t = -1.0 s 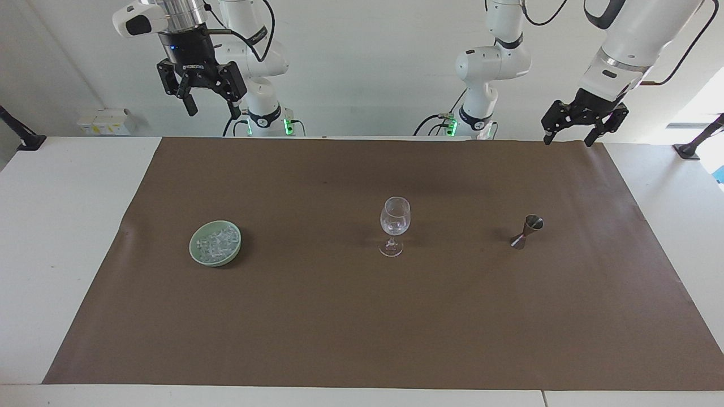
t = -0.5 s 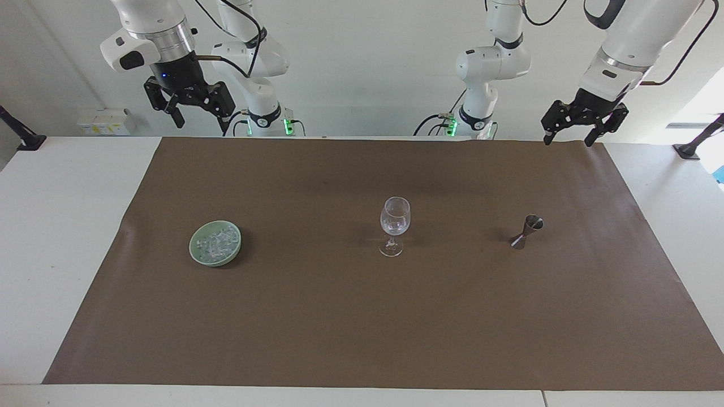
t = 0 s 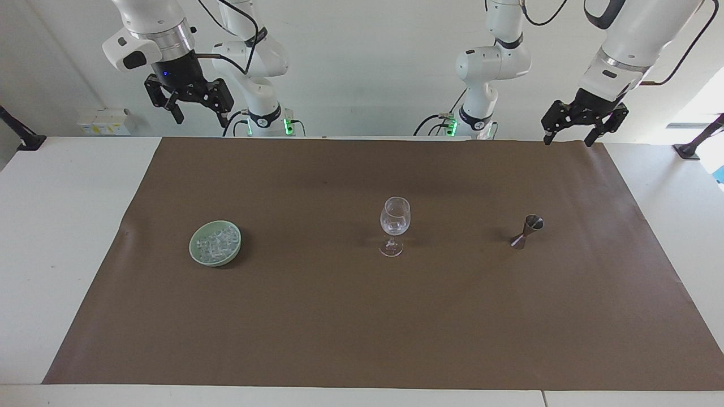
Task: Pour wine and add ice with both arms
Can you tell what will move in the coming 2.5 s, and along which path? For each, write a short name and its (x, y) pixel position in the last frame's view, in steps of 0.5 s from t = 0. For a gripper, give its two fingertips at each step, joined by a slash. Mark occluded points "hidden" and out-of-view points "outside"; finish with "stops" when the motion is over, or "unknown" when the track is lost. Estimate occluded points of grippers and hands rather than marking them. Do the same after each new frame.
robot's right gripper: (183, 121)/(224, 124) (183, 121)/(224, 124) (176, 125)/(218, 128) (176, 124)/(218, 128) (168, 123)/(209, 127) unknown

